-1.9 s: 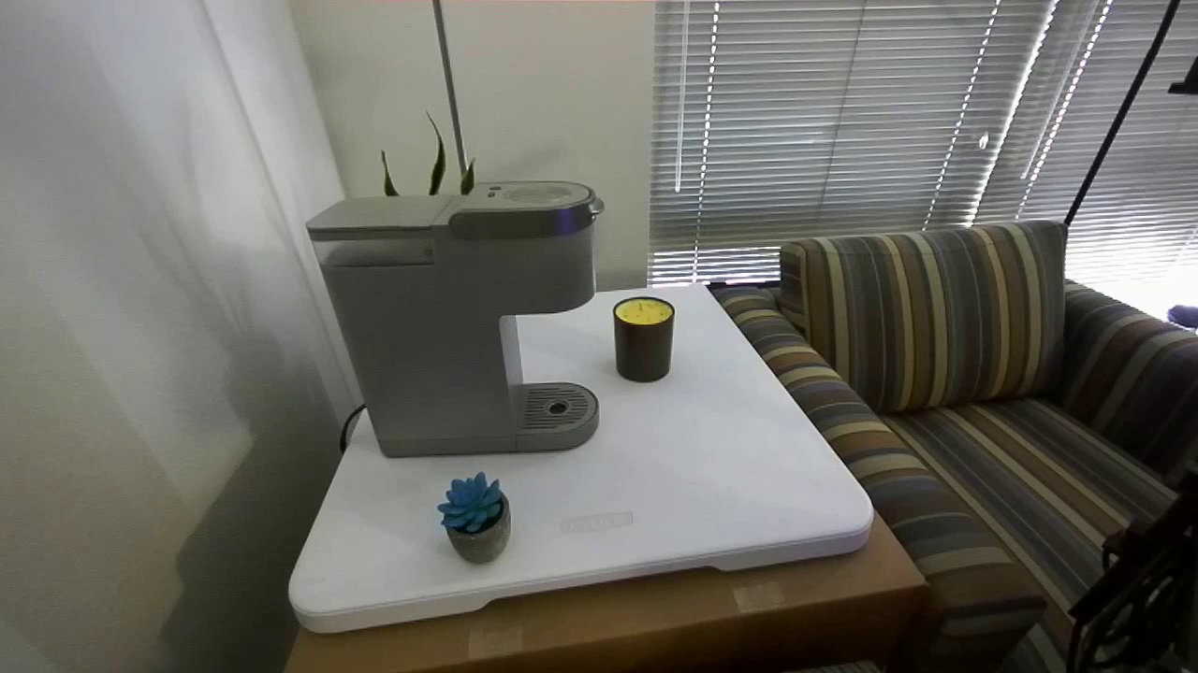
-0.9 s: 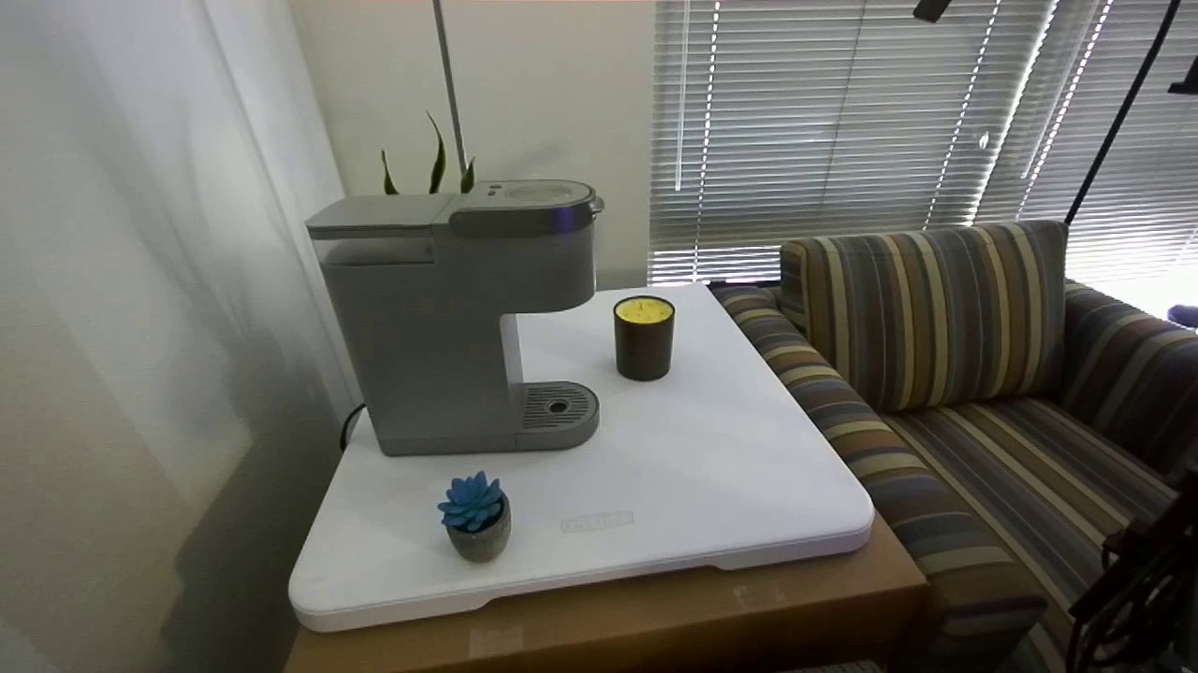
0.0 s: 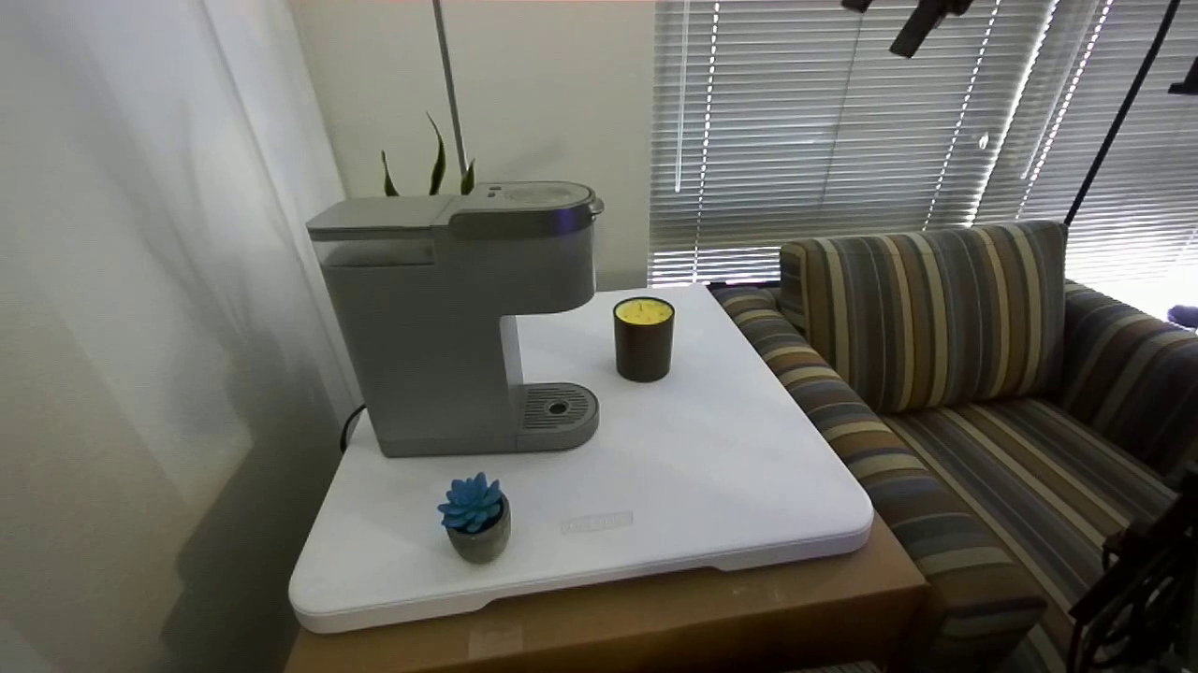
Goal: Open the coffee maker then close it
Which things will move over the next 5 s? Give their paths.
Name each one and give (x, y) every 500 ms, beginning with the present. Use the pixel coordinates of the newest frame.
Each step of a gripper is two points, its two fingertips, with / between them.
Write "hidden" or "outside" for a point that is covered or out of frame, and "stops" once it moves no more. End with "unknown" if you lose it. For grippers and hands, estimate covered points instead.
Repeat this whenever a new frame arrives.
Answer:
gripper: (890, 51)/(850, 13) (746, 105)/(703, 52) (717, 180)/(678, 123) (702, 228)/(669, 179) (661, 216)/(647, 197) (633, 207)/(633, 207) (618, 211)/(617, 211) (609, 211)/(609, 211) (609, 212)/(608, 212) stops

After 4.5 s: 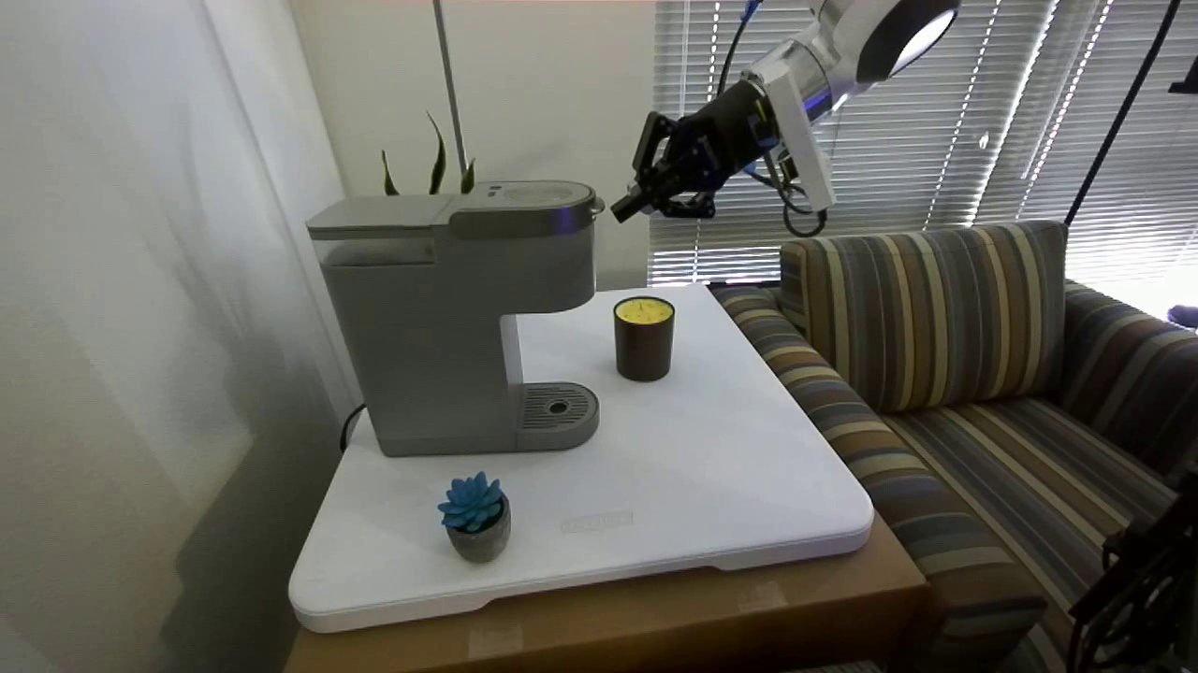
gripper: (617, 224)/(617, 223) (609, 222)/(608, 221) (608, 220)/(608, 219) (607, 216)/(607, 215) (599, 199)/(599, 199) (593, 186)/(592, 185) (589, 180)/(588, 180) (587, 177)/(587, 176) (581, 163)/(581, 163) (581, 148)/(580, 147) (586, 151)/(586, 151)

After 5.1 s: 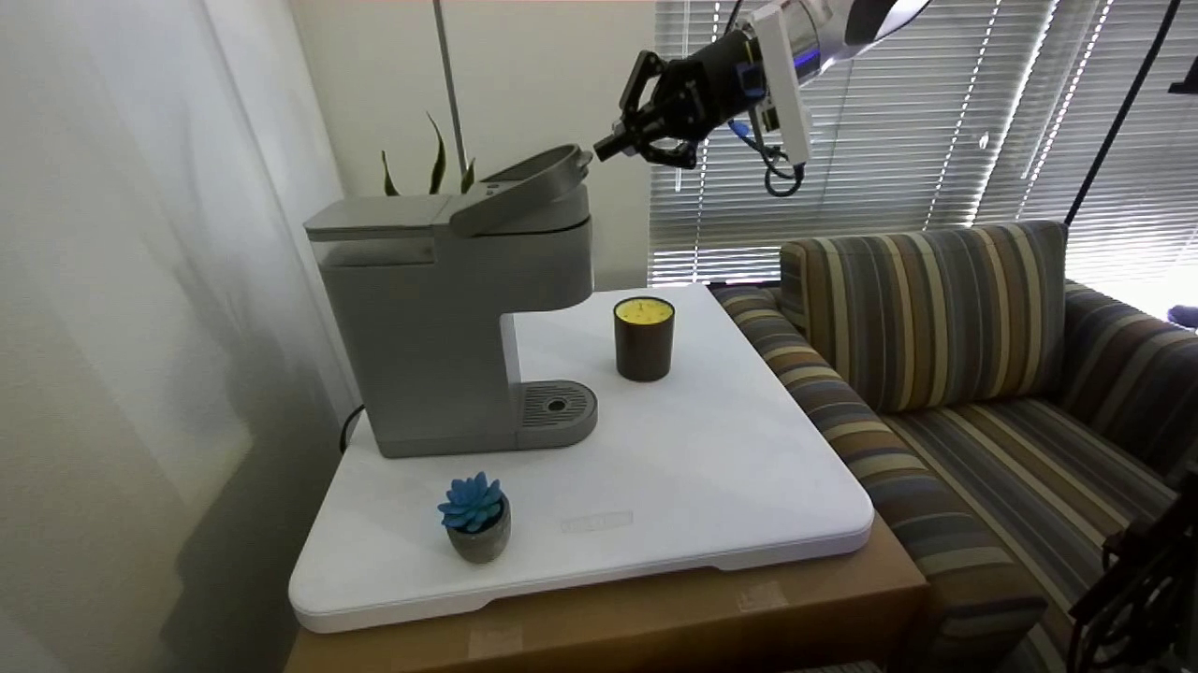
gray coffee maker lid: (524, 193) (524, 193) (523, 190) (523, 188) (521, 185) (519, 181) (516, 176) (513, 173) (509, 170) (504, 168) (501, 165)
gripper: (597, 162)/(597, 161) (605, 174)/(605, 173) (588, 174)/(588, 173) (587, 173)/(587, 172) (580, 158)/(579, 158) (572, 146)/(572, 145) (562, 133)/(562, 132) (554, 124)/(554, 123) (540, 115)/(540, 115) (533, 112)/(532, 111) (528, 109)/(527, 108)

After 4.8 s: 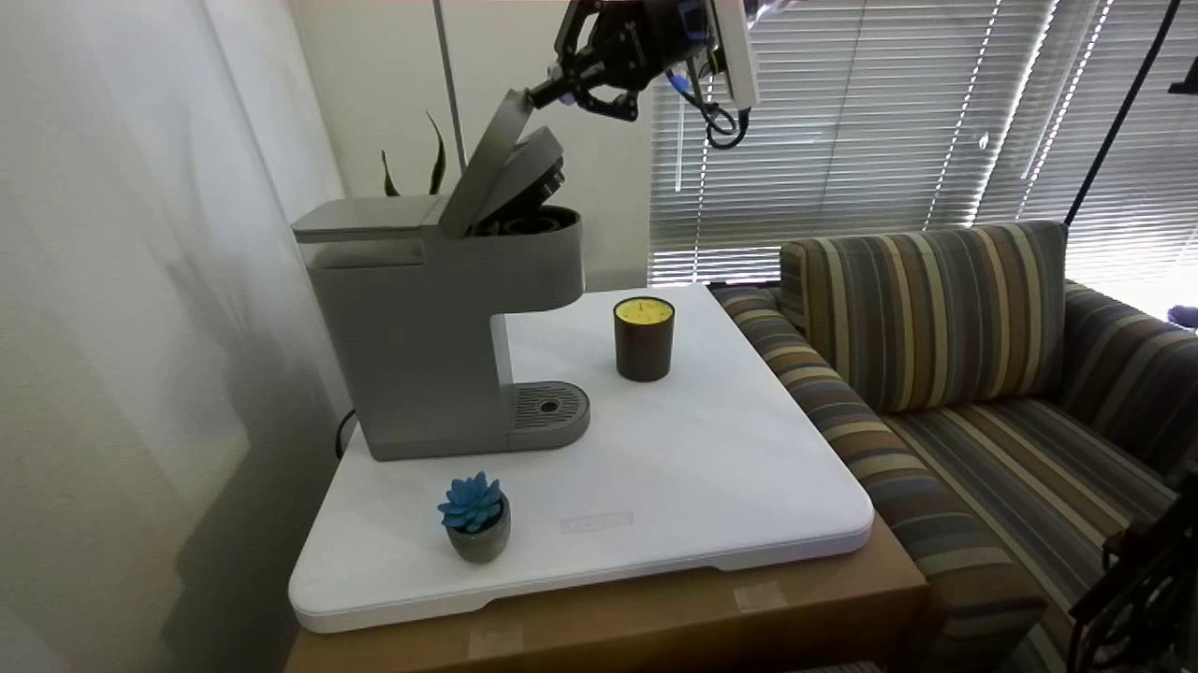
gripper: (531, 111)/(531, 110) (520, 103)/(519, 102) (508, 90)/(507, 89) (503, 85)/(502, 84) (504, 76)/(504, 75) (506, 71)/(506, 70) (506, 67)/(506, 66) (492, 72)/(492, 71) (495, 75)/(495, 75) (506, 85)/(506, 84) (501, 88)/(500, 88)

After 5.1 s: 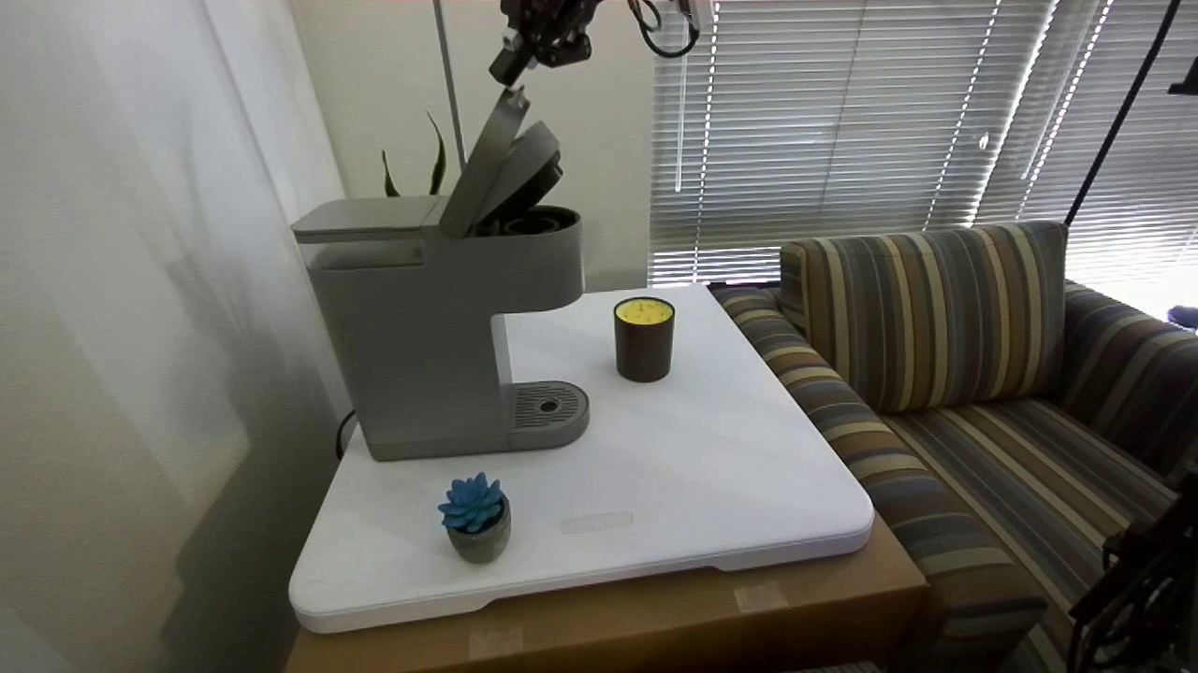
gray coffee maker lid: (500, 166) (501, 167) (502, 168) (502, 168) (502, 168) (504, 170) (508, 176) (512, 188) (516, 194) stops
gripper: (497, 86)/(496, 85) (491, 74)/(490, 74) (485, 106)/(485, 105) (495, 98)/(494, 97) (491, 78)/(490, 77) (497, 89)/(497, 88) (510, 111)/(509, 110) (545, 142)/(545, 141) (563, 162)/(563, 161) (569, 154)/(568, 153) (585, 168)/(585, 167)

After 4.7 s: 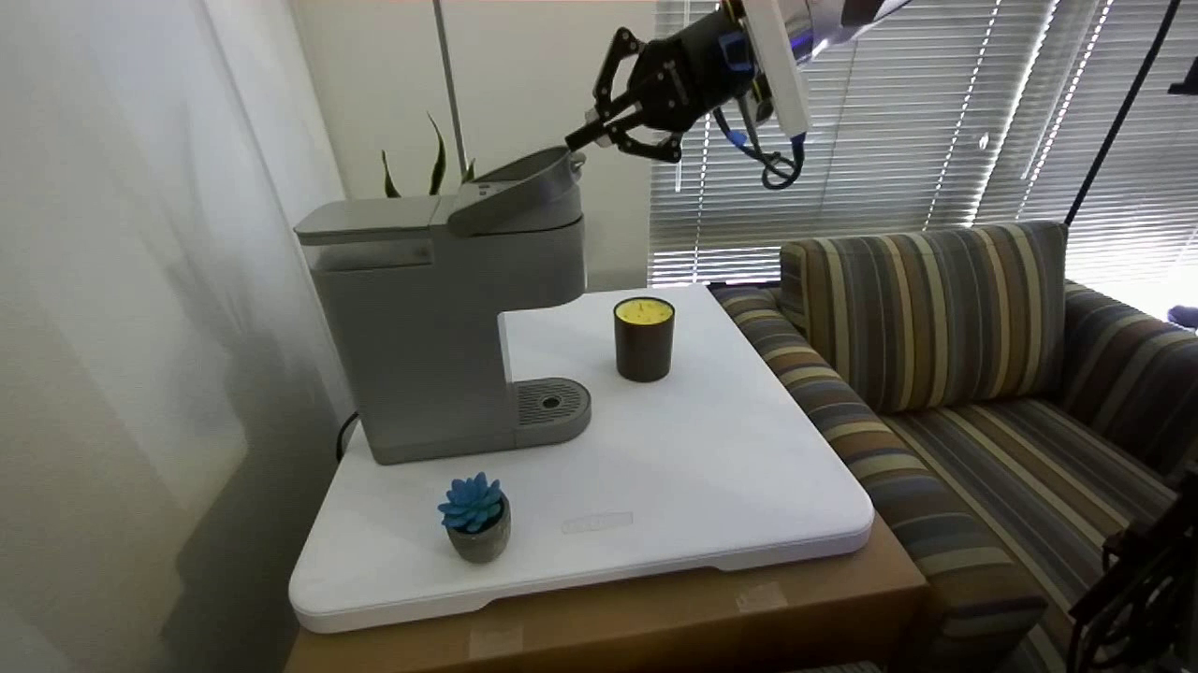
gripper: (570, 155)/(569, 154) (600, 181)/(600, 180) (628, 204)/(628, 203) (606, 118)/(606, 117) (568, 106)/(568, 105) (561, 147)/(561, 146) (567, 159)/(567, 158) (569, 160)/(568, 159) (568, 160)/(568, 159) (569, 163)/(569, 162) (570, 171)/(570, 170)

